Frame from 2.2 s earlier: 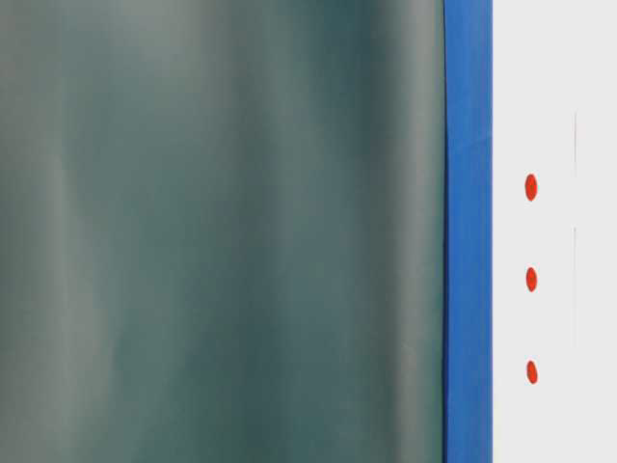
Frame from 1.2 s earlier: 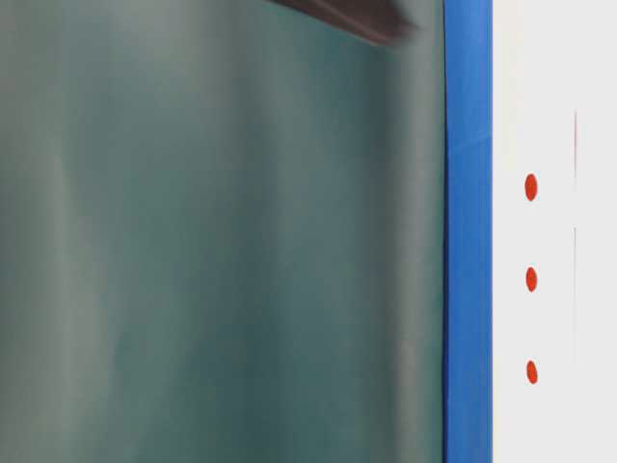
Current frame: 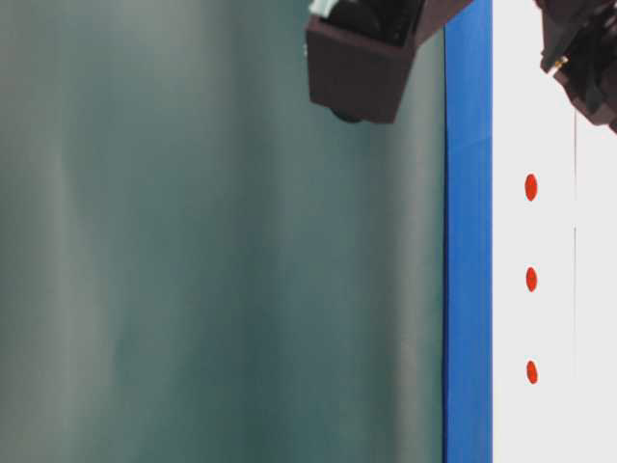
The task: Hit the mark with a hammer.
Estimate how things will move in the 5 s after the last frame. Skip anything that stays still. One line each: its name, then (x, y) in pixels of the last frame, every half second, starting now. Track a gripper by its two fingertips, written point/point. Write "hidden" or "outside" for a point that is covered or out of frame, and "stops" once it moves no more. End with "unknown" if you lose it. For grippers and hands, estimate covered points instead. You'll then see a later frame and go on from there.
wooden mallet: hidden hidden hidden (448, 282) (396, 275) (342, 270) (289, 270) (257, 270) (249, 272) stops
right gripper: outside outside outside (482, 168)/(432, 188) (422, 205)/(391, 216) (365, 238)/(342, 242) (317, 254)/(273, 259) (286, 264)/(240, 269) (278, 266)/(232, 270) stops

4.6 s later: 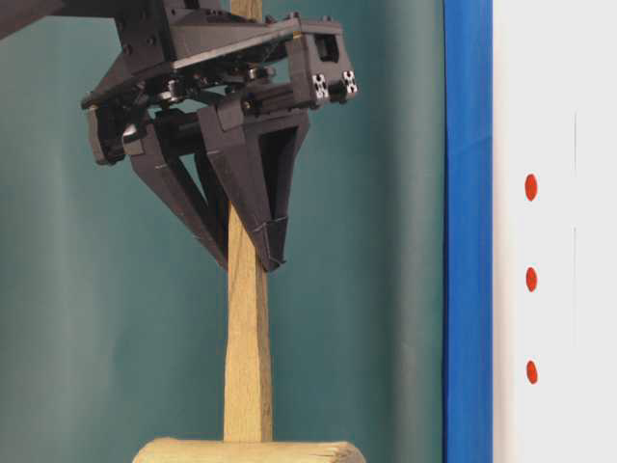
wooden mallet: (248, 272) (252, 271) (259, 272) (280, 275) (294, 277) (293, 278) (287, 278) (286, 278) (297, 276) (318, 268) (322, 251)
right gripper: (276, 266)/(230, 270) (279, 266)/(234, 271) (287, 266)/(243, 273) (308, 255)/(243, 270) (303, 230)/(239, 249) (306, 220)/(262, 236) (330, 223)/(304, 233) (335, 224)/(313, 232) (337, 222)/(314, 231) (355, 210)/(334, 220) (359, 189)/(339, 200)
left gripper: outside (204, 427)/(229, 422) (204, 425)/(229, 412) (207, 424)/(232, 409) (229, 436)/(232, 412) (239, 443)/(228, 414) (232, 443)/(222, 413) (230, 443)/(221, 413) (226, 449)/(217, 410) (215, 450)/(209, 435) outside

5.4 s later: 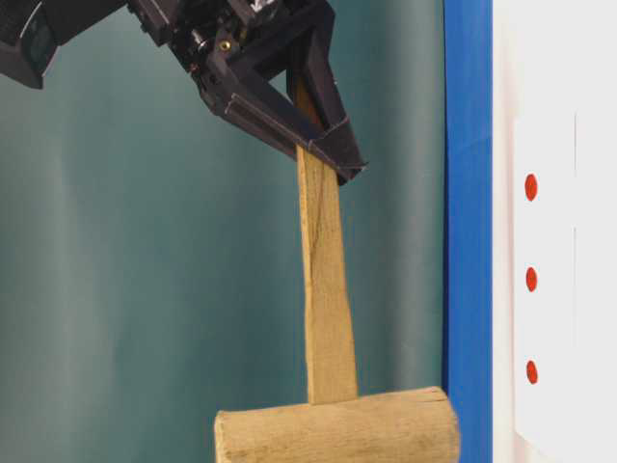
wooden mallet: (323, 236) (348, 223) (373, 210) (398, 197) (427, 173) (457, 150) (401, 126) (287, 101) (472, 72) (378, 96) (321, 136)
right gripper: (359, 172)/(340, 182) (381, 165)/(364, 175) (404, 159)/(388, 167) (427, 153)/(412, 159) (470, 109)/(455, 117) (514, 65)/(498, 74) (458, 30)/(442, 36) (333, 0)/(318, 2) outside outside (357, 37)/(342, 47)

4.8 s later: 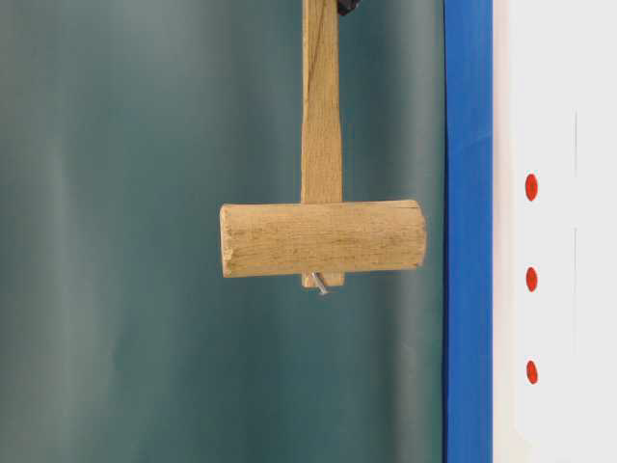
wooden mallet: (321, 111) (320, 172) (322, 235) (320, 246) (318, 247) (316, 250) (316, 253) (320, 253) (325, 253) (344, 256) (376, 282)
right gripper: (357, 3)/(342, 13) (357, 87)/(341, 98) (359, 181)/(342, 189) (358, 198)/(341, 207) (357, 199)/(339, 208) (356, 200)/(338, 209) (356, 201)/(338, 211) (359, 201)/(340, 210) (351, 201)/(331, 211) (319, 204)/(293, 213) (309, 204)/(277, 216)
left gripper: outside outside outside outside outside (308, 410)/(292, 389) (315, 407)/(296, 390) (330, 408)/(306, 398) (329, 408)/(309, 401) (323, 408)/(327, 413) (319, 409)/(370, 433)

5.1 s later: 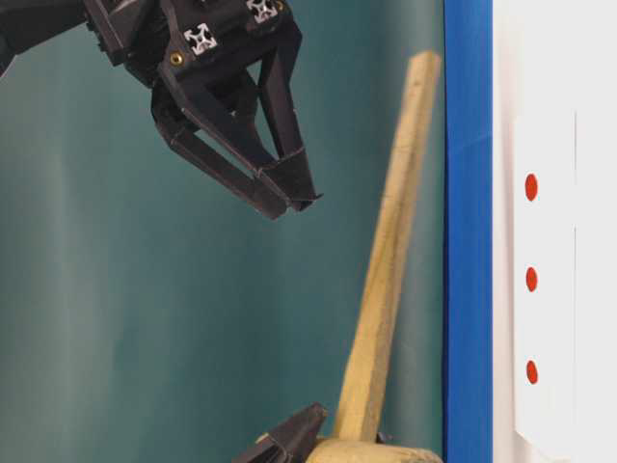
wooden mallet: (382, 287) (374, 276) (358, 268) (352, 267) (352, 266) (355, 262) (361, 249) (360, 228) (361, 237) hidden hidden
right gripper: (309, 204)/(277, 216) (337, 204)/(300, 217) (433, 202)/(377, 219) (421, 208)/(397, 221) (420, 209)/(396, 221) (416, 205)/(393, 217) (401, 177)/(380, 190) (396, 151)/(375, 165) (404, 138)/(383, 155) outside outside
left gripper: (319, 409)/(378, 436) (302, 408)/(371, 434) (287, 405)/(357, 429) (279, 404)/(352, 429) (270, 401)/(358, 430) (257, 396)/(366, 431) outside outside outside outside outside

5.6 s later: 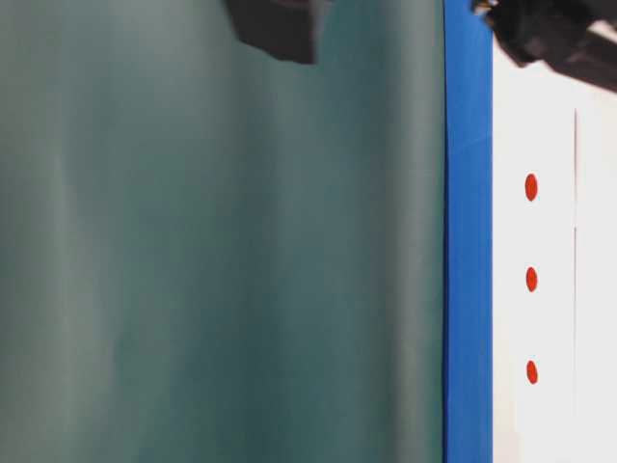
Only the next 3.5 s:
right gripper: outside outside outside outside outside (454, 132)/(410, 174) (346, 102)/(320, 130) outside

